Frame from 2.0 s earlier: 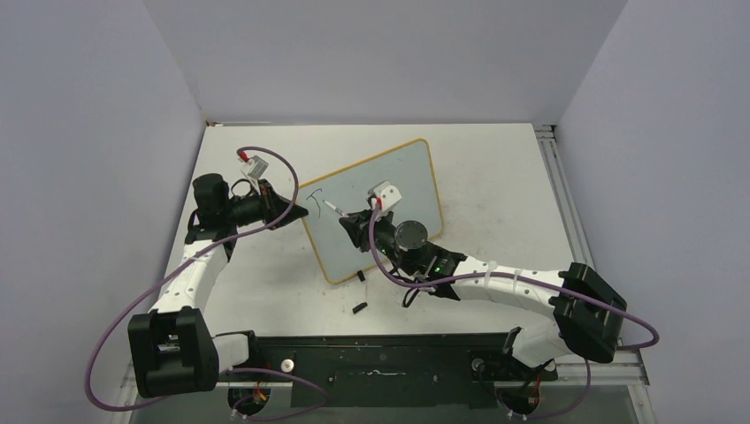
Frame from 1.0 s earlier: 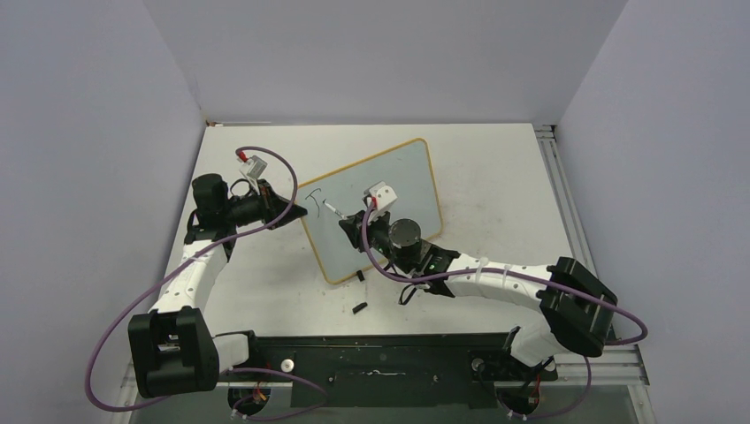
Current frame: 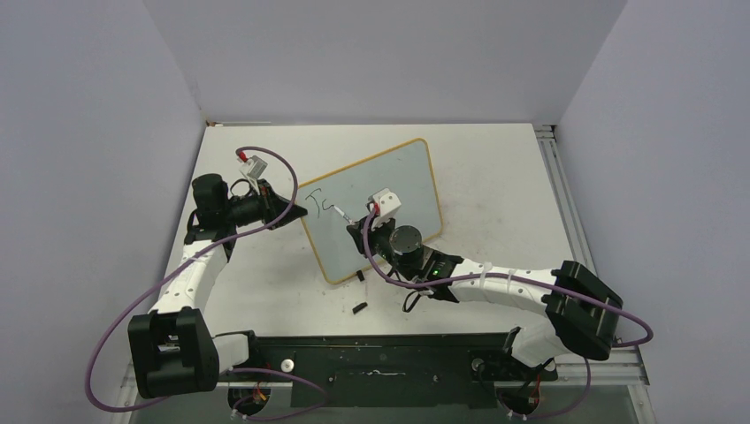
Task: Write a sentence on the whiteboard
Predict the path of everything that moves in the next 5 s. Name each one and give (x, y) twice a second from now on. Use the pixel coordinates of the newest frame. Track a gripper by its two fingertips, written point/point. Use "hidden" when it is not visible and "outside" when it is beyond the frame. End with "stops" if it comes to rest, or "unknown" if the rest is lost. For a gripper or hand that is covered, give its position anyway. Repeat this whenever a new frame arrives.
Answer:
white marker pen: (352, 224) (349, 222) (346, 217) (348, 216) (348, 218) (350, 219) (355, 221) (355, 212) (356, 211) (353, 225) (352, 241)
robot's right gripper: (349, 225)/(354, 222) (347, 223)/(352, 220) (342, 221)/(347, 217) (346, 216)/(351, 213) (345, 220)/(350, 217) (349, 224)/(354, 222) (353, 225)/(358, 222) (354, 214)/(359, 211) (353, 215)/(358, 212) (352, 223)/(357, 220) (347, 249)/(351, 246)

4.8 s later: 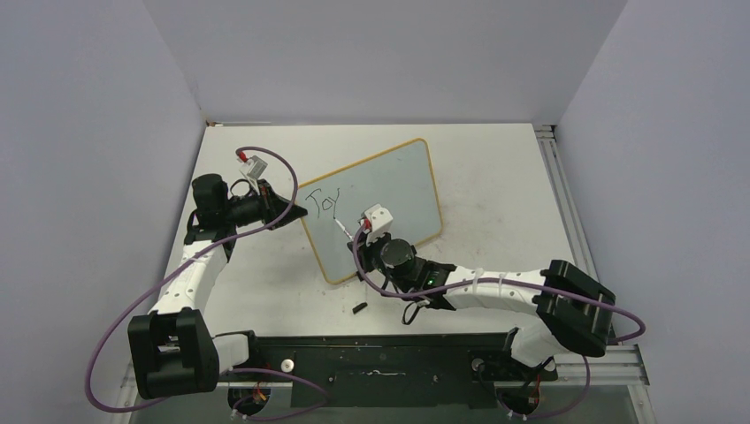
white marker pen: (352, 240) (353, 242) (376, 212) (371, 207) (369, 210) (371, 218) (369, 216) (361, 203) (361, 205) (366, 198) (368, 201)
robot's right gripper: (349, 243)/(354, 240) (349, 245)/(354, 241) (373, 216)/(378, 213) (368, 209)/(373, 206) (366, 214)/(371, 211) (369, 222)/(374, 219) (368, 224)/(373, 221) (360, 210)/(365, 206) (360, 212)/(365, 209) (364, 206)/(369, 203) (368, 208)/(373, 205)

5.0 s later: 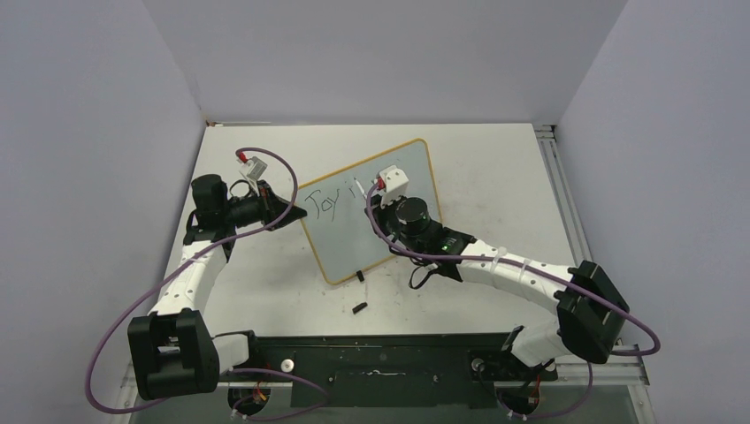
white marker pen: (368, 201) (368, 205) (373, 219) (371, 213) (372, 208) (376, 206) (379, 211) (380, 217) (386, 218) (410, 221) (424, 225)
robot's left gripper: (305, 209)/(305, 210) (305, 209)/(305, 210) (305, 209)/(305, 210) (305, 210)/(306, 210) (305, 209)/(305, 210) (305, 209)/(305, 210) (305, 209)/(305, 210) (305, 209)/(305, 210) (304, 210)/(305, 210) (292, 207)/(307, 217) (271, 191)/(298, 207)
robot's right gripper: (368, 208)/(373, 205) (367, 211)/(372, 208) (373, 228)/(378, 225) (369, 220)/(374, 217) (369, 216)/(374, 213) (374, 213)/(379, 211) (374, 216)/(379, 214) (378, 226)/(383, 224) (381, 228)/(386, 226) (408, 231)/(413, 228) (424, 235)/(428, 232)

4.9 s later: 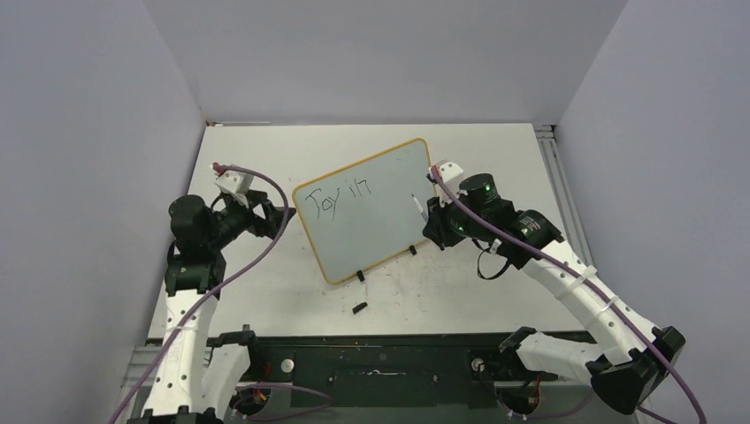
white marker pen: (427, 219) (407, 264) (402, 292) (402, 296) (400, 290) (397, 290) (394, 289) (393, 289) (400, 279) (438, 227) (426, 201)
robot's left gripper: (268, 193)/(295, 207) (348, 227)/(361, 262) (382, 278)/(384, 304) (387, 300)/(387, 303) (375, 286)/(375, 289) (375, 293)/(375, 296) (374, 295)/(374, 298) (374, 296)/(375, 299) (358, 259)/(368, 289) (297, 184)/(326, 204) (281, 191)/(306, 200)
robot's right gripper: (424, 232)/(429, 229) (406, 277)/(408, 274) (398, 309)/(400, 306) (400, 312)/(402, 309) (397, 292)/(411, 276) (387, 283)/(398, 274) (380, 295)/(386, 289) (381, 295)/(384, 292) (395, 279)/(398, 276) (432, 225)/(437, 223) (422, 201)/(426, 198)

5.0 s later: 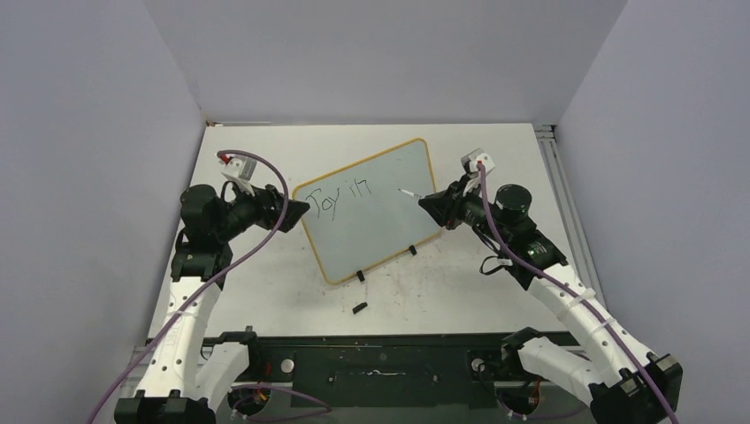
white marker pen: (425, 199) (405, 197) (403, 196) (401, 194) (400, 194) (402, 191) (398, 187) (395, 184) (395, 183) (398, 193) (401, 197)
robot's left gripper: (283, 194)/(307, 203) (288, 203)/(306, 208) (295, 205)/(306, 207) (302, 207)/(305, 208) stops
robot's right gripper: (421, 200)/(425, 197) (399, 195)/(403, 193) (398, 193)/(402, 190) (395, 192)/(399, 190) (394, 191)/(398, 189) (396, 189)/(400, 187) (398, 187)/(402, 185) (390, 180)/(395, 177) (390, 183)/(395, 180) (393, 192)/(398, 189) (400, 196)/(405, 194)

